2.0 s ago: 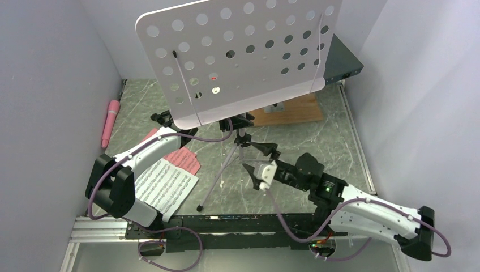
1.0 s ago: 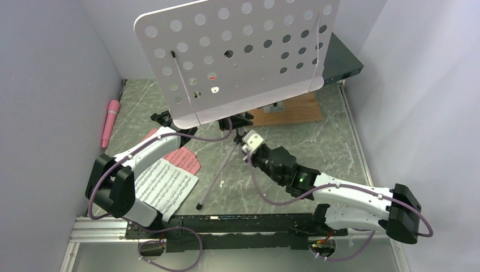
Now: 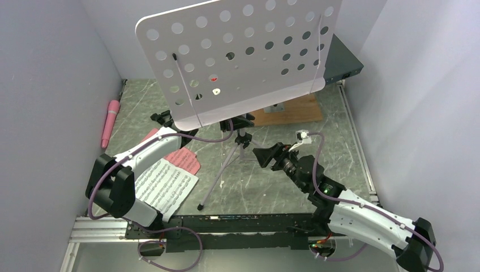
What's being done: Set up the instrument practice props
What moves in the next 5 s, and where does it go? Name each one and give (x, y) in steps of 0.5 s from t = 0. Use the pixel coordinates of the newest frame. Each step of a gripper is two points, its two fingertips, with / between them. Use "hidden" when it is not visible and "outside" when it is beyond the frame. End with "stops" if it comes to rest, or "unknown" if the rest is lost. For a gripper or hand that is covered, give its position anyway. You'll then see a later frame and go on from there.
robot's left gripper: (254, 120)/(254, 124) (254, 120)/(254, 124) (254, 120)/(254, 124) (255, 120)/(255, 124) (256, 121)/(255, 125) (257, 122)/(257, 126) (257, 122)/(257, 126) (257, 123)/(257, 127) (258, 122)/(258, 126) (254, 120)/(256, 133) (229, 130)/(237, 144)
robot's right gripper: (254, 149)/(268, 148) (249, 138)/(256, 139) (248, 140)/(252, 141) (256, 145)/(258, 145) (246, 154)/(260, 144) (240, 142)/(251, 134) (245, 142)/(253, 137) (255, 147)/(256, 146) (264, 141)/(274, 139) (267, 141)/(278, 139) (271, 141)/(284, 139)

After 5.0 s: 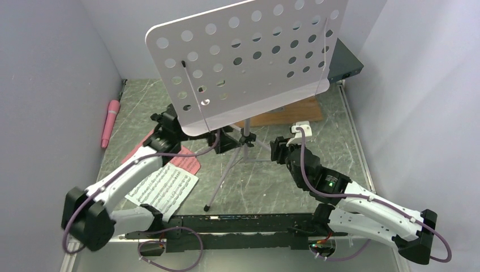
white sheet music: (161, 188) (161, 188) (158, 187) (152, 188) (145, 188) (120, 156) (88, 114) (70, 80) (65, 95) (81, 133) (97, 158)
pink sheet music: (163, 160) (163, 160) (163, 160) (160, 166) (157, 169) (153, 169) (150, 169) stops
robot's left gripper: (232, 130)/(240, 144) (184, 138)/(204, 140) (162, 170)/(176, 158) (162, 171)/(173, 163) (159, 181)/(166, 177) (152, 170)/(152, 170) (107, 124)/(107, 124) (97, 64)/(97, 64) (89, 85)/(89, 85) (105, 133)/(105, 133) (119, 154)/(119, 154)
robot's right gripper: (271, 141)/(283, 139) (273, 143)/(286, 140) (275, 143)/(287, 141) (277, 145)/(290, 143) (275, 146)/(288, 144) (276, 146)/(289, 143) (286, 134)/(301, 132) (272, 136)/(293, 119) (202, 166)/(207, 127) (124, 193)/(138, 156) (132, 170)/(137, 161)

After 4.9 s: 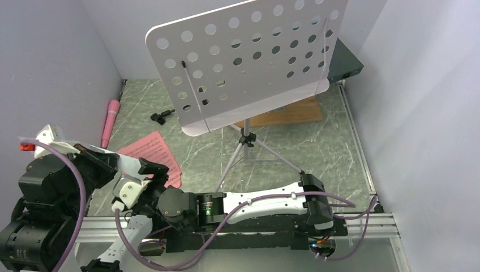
white sheet music: (94, 156) (112, 163) (142, 163) (172, 157) (199, 166) (220, 168) (230, 161) (226, 159) (221, 161) (217, 163) (215, 167)
robot's left gripper: (117, 153)/(117, 153) (101, 157)/(124, 146) (77, 150)/(98, 148) (131, 120)/(151, 122) (161, 133)/(179, 129) (154, 166)/(167, 153) (184, 184)/(188, 168) (202, 185)/(203, 163) (206, 179)/(204, 157) (200, 167)/(198, 159) (199, 159)/(199, 159)
robot's right gripper: (127, 177)/(139, 158) (150, 165)/(150, 165) (198, 124)/(198, 123) (229, 144)/(229, 144) (241, 170)/(241, 170) (244, 177)/(244, 177) (236, 166)/(236, 166) (233, 157)/(233, 157) (226, 157)/(226, 157) (228, 169)/(228, 169) (233, 173)/(234, 173)

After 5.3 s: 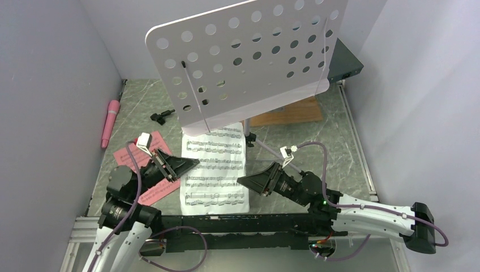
white sheet music: (214, 170) (213, 175) (212, 179) (234, 172) (269, 162) (262, 125) (255, 70) (249, 55) (243, 55) (237, 54) (230, 55)
robot's left gripper: (198, 160)/(198, 160) (196, 172)/(196, 172) (193, 177)/(193, 177) (184, 172)/(191, 175) (154, 158)/(169, 162) (172, 125)/(178, 138) (187, 108)/(189, 114) (184, 101)/(187, 103) (176, 92)/(178, 94) (195, 93)/(197, 94) (195, 90)/(197, 91)
robot's right gripper: (238, 179)/(241, 177) (233, 179)/(238, 174) (238, 174)/(237, 169) (247, 171)/(247, 171) (287, 177)/(287, 176) (290, 117)/(290, 116) (285, 62)/(285, 62) (287, 54)/(288, 54) (276, 54)/(277, 54) (269, 56)/(270, 56) (263, 55)/(263, 55)

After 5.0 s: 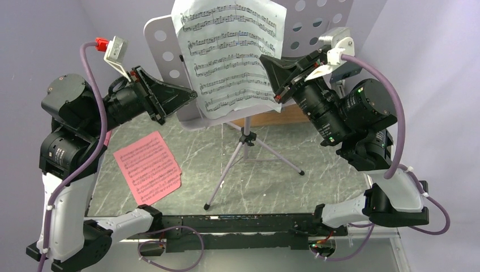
white sheet music: (229, 55) (231, 53) (241, 53) (236, 54) (226, 54) (215, 56) (210, 57) stops
robot's left gripper: (194, 90)/(197, 91) (198, 88)/(199, 88) (200, 90)/(200, 90) (200, 91)/(200, 91) (200, 92)/(200, 92) (200, 92)/(200, 92) (200, 92)/(200, 92) (190, 93)/(197, 105) (163, 135)/(173, 156) (168, 184)/(185, 178) (164, 180)/(183, 166)
robot's right gripper: (263, 55)/(263, 55) (264, 54)/(264, 54) (273, 52)/(274, 52) (264, 53)/(264, 52) (260, 51)/(260, 51) (245, 56)/(245, 55) (242, 57)/(243, 57) (261, 63)/(276, 54) (270, 145)/(281, 119) (241, 195)/(246, 174) (242, 193)/(247, 174)

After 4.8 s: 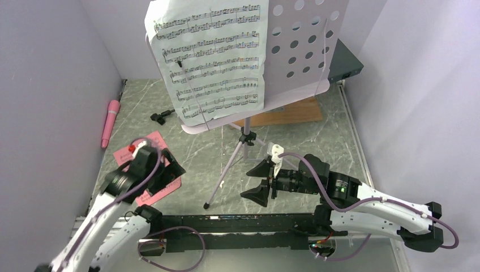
pink sheet music: (148, 168) (148, 168) (148, 168) (150, 166) (152, 163) (156, 160) (165, 158) (176, 158) (200, 163) (211, 167) (218, 169)
robot's left gripper: (165, 185)/(184, 171) (159, 161)/(177, 148) (166, 165)/(179, 155) (170, 166)/(174, 161) (169, 168)/(170, 167) (170, 151)/(170, 151) (176, 152)/(177, 152) (184, 152)/(185, 152) (183, 165)/(187, 141) (169, 152)/(180, 137) (148, 152)/(167, 136)
robot's right gripper: (241, 194)/(246, 174) (243, 195)/(248, 176) (244, 195)/(249, 177) (240, 196)/(245, 179) (236, 196)/(241, 179) (221, 197)/(229, 180) (183, 197)/(202, 177) (190, 184)/(198, 177) (214, 170)/(214, 170) (235, 174)/(235, 174) (231, 172)/(231, 171)

